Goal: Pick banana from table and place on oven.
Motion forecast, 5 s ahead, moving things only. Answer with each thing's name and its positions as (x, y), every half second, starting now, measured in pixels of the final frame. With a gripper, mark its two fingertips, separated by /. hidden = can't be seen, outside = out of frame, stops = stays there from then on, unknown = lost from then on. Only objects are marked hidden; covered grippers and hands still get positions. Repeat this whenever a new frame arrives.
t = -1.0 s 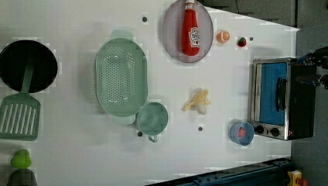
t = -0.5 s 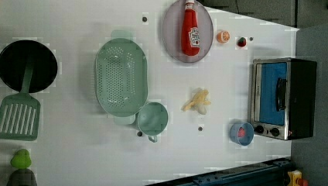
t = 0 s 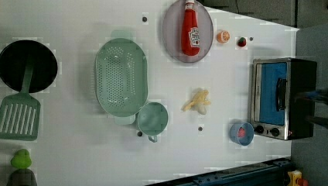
peeled yellow toy banana: (198, 101) (198, 101) (198, 101) (198, 102) (197, 103) (206, 101) (246, 96) (277, 102) (306, 108) (317, 111) (323, 109)
black robot gripper: (294, 96)/(305, 118) (233, 94)/(248, 111) (211, 93)/(225, 107) (195, 100)/(209, 113) (192, 101)/(202, 108) (203, 99)/(210, 103) (243, 94)/(251, 99) (274, 99)/(283, 104) (305, 104)/(313, 109) (315, 109)/(323, 113) (318, 107)/(326, 112)

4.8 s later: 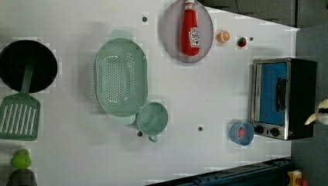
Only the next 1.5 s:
peeled yellow toy banana: (322, 111) (323, 105) (316, 99) (312, 96)
black robot gripper: (318, 110)/(326, 115) (319, 103)/(326, 108) outside outside

